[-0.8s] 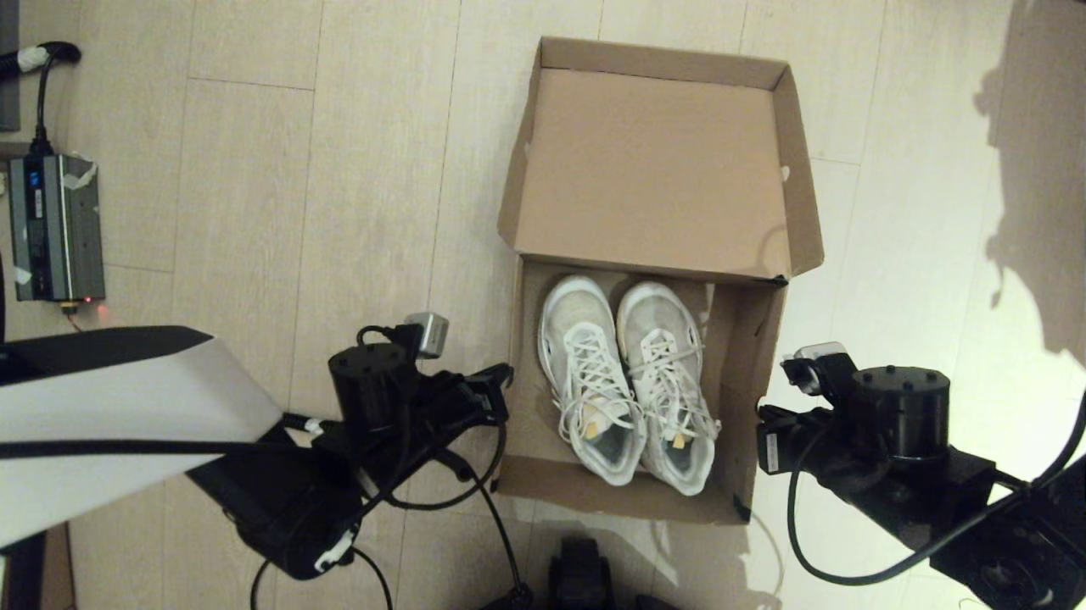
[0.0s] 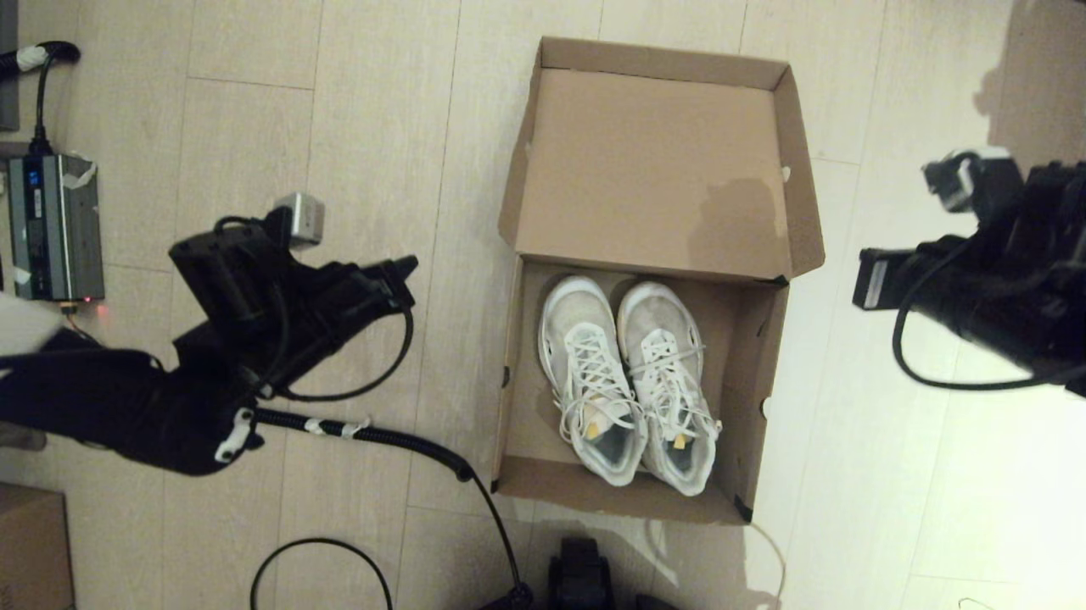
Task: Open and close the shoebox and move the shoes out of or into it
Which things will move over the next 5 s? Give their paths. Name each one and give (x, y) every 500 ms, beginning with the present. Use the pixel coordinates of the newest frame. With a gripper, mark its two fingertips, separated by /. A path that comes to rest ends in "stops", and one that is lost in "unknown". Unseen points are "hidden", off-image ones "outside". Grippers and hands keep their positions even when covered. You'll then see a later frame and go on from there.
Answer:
brown cardboard shoebox: (650, 280) (650, 280) (650, 280) (650, 280) (648, 280) (650, 272) (655, 259) (665, 243) (682, 227) (696, 222) (704, 224)
robot's left gripper: (409, 271)/(411, 271) (409, 150)/(411, 149) (478, 156)/(479, 155) (506, 170)/(507, 169) (504, 172)/(505, 170) (509, 183)/(510, 182) (514, 185)/(515, 184) (520, 158)/(521, 157) (529, 122)/(530, 121) (525, 70)/(527, 69) (523, 18)/(525, 15)
robot's right gripper: (860, 258)/(864, 258) (887, 234)/(889, 234) (862, 190)/(863, 191) (811, 199)/(811, 200) (769, 195)/(770, 196) (766, 181)/(766, 182) (786, 161)/(785, 163) (802, 140)/(801, 142) (816, 118)/(815, 121) (853, 85)/(851, 88) (921, 45)/(917, 49)

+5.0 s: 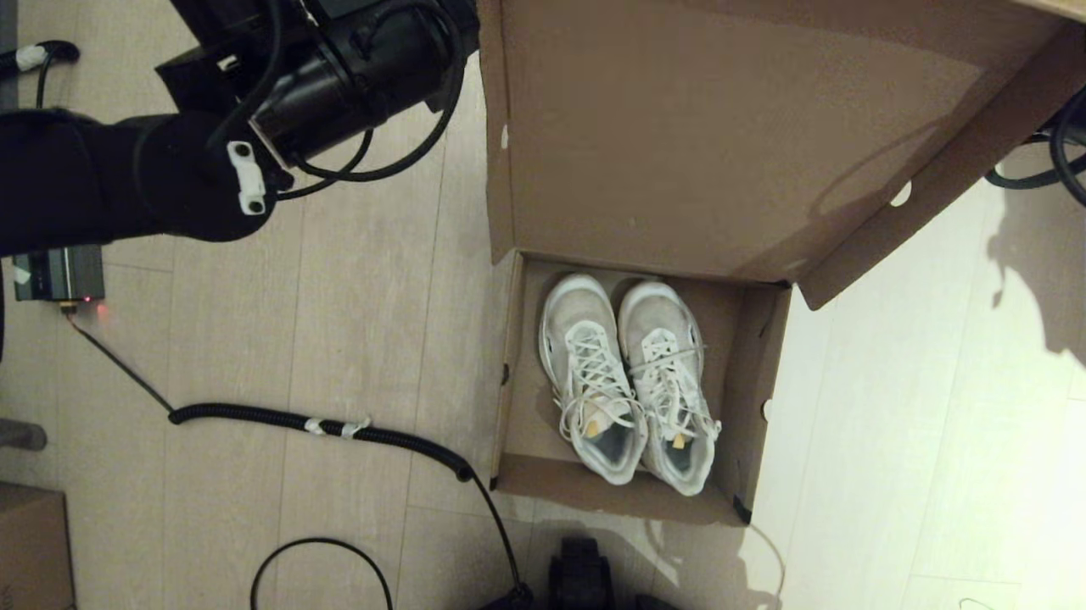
brown cardboard shoebox: (704, 224) (699, 246) (698, 333) (672, 367) (644, 392) stops
robot's left gripper: (523, 18)/(525, 15) (509, 27)/(510, 23) (510, 77)/(511, 74) (537, 227)/(539, 225) (491, 389)/(492, 389) (361, 432)/(363, 433) (281, 464)/(283, 465) (158, 574)/(161, 573) outside outside outside
robot's right gripper: (921, 45)/(917, 49) (985, 89)/(980, 94) (1049, 194)/(1043, 199) outside outside (1029, 434)/(1028, 435) (995, 505)/(997, 505) outside outside outside outside

